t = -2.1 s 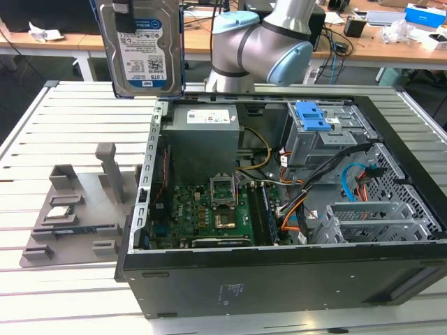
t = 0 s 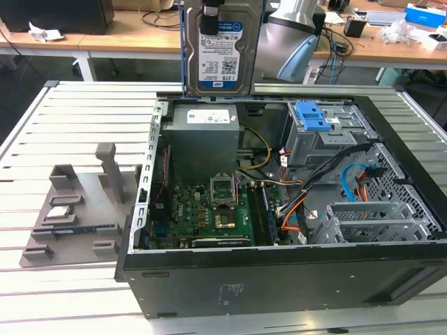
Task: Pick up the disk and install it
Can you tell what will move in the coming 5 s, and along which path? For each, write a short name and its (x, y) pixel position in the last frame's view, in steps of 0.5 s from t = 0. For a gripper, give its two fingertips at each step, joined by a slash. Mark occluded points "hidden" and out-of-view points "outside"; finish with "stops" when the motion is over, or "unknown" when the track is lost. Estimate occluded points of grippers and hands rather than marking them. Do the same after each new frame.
hard disk in blue caddy: (221, 43) (234, 44) (248, 44) (253, 47) (256, 51) (258, 56) (260, 61) (261, 64) (263, 68) (264, 72) (266, 77)
black two-finger gripper: (209, 33)/(209, 26) (223, 34)/(223, 26) (238, 35)/(237, 27) (243, 38)/(242, 30) (246, 41)/(244, 33) (247, 46)/(246, 37) (249, 51)/(247, 42) (250, 55)/(248, 45) (251, 59)/(249, 49) (252, 63)/(250, 53) (253, 69)/(252, 59)

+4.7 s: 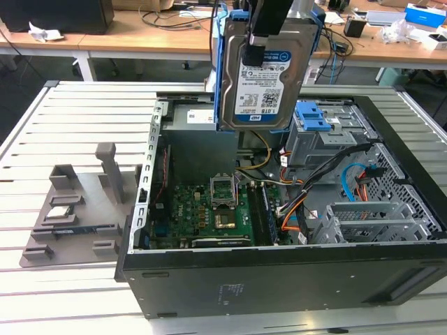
hard disk in blue caddy: (265, 74) (267, 80) (269, 85) (271, 91) (273, 97) (275, 102) (276, 107) (279, 114) (281, 121) (283, 128) (291, 131)
black two-finger gripper: (252, 65)/(251, 55) (254, 71)/(252, 61) (256, 77)/(254, 67) (258, 84)/(256, 73) (259, 90)/(257, 79) (261, 96)/(259, 84) (262, 102)/(260, 89) (265, 110)/(262, 97) (267, 119)/(264, 105) (269, 128)/(267, 113) (277, 132)/(274, 117)

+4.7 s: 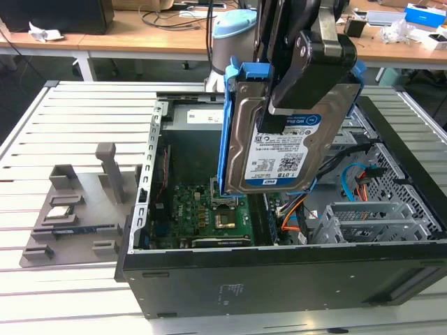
hard disk in blue caddy: (284, 131) (295, 132) (305, 132) (320, 132) (336, 132) (353, 132) (370, 131) (383, 131) (392, 134) (398, 136) (400, 138)
black two-finger gripper: (270, 131)/(267, 117) (281, 132)/(278, 117) (291, 133)/(288, 118) (308, 133)/(303, 118) (326, 133)/(320, 118) (345, 133)/(339, 118) (364, 133)/(358, 118) (379, 133)/(372, 118) (388, 135)/(381, 120) (393, 138)/(386, 123) (396, 140)/(389, 126)

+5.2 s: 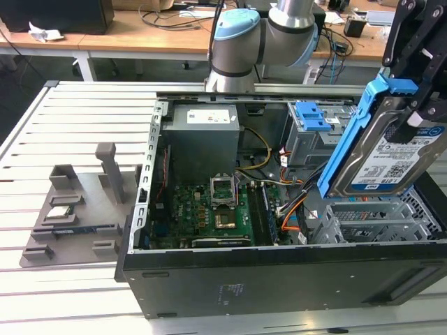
hard disk in blue caddy: (402, 140) (403, 141) (404, 143) (405, 146) (407, 152) (411, 155) (416, 158) (418, 158) (418, 158) (418, 158) (416, 162)
black two-finger gripper: (397, 142)/(390, 127) (398, 143)/(391, 129) (400, 146)/(393, 131) (401, 149)/(394, 134) (403, 154)/(396, 139) (407, 157)/(400, 143) (412, 161)/(405, 146) (414, 161)/(407, 146) (415, 161)/(408, 147) (415, 161)/(408, 147) (413, 165)/(406, 150)

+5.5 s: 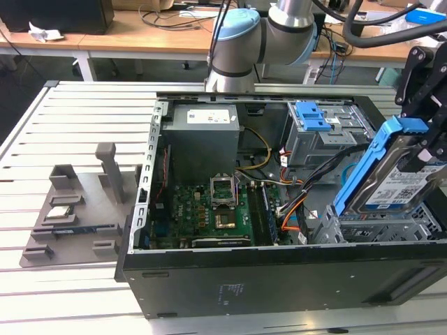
hard disk in blue caddy: (413, 169) (409, 175) (405, 181) (401, 187) (398, 191) (395, 195) (392, 199) (364, 231) (358, 236) stops
black two-finger gripper: (409, 171)/(402, 157) (404, 177)/(398, 163) (400, 183)/(394, 169) (396, 188)/(390, 174) (393, 192)/(387, 179) (389, 196)/(384, 183) (386, 201)/(380, 187) (386, 208)/(372, 179) (380, 199)/(374, 186) (381, 194)/(377, 189) (386, 194)/(382, 188)

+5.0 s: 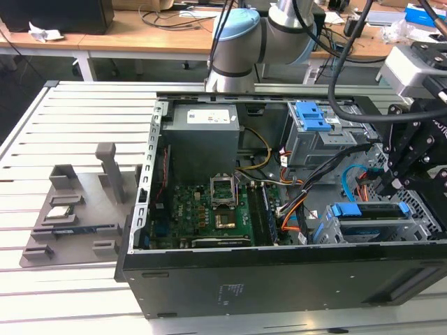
black two-finger gripper: (386, 194)/(382, 188) (392, 191)/(388, 186) (399, 187)/(396, 181) (400, 179)/(397, 174) (394, 173)/(390, 167) (390, 169)/(386, 164) (388, 168)/(383, 160) (389, 170)/(380, 156) (388, 172)/(378, 158) (383, 174)/(375, 161) (377, 178)/(369, 165)

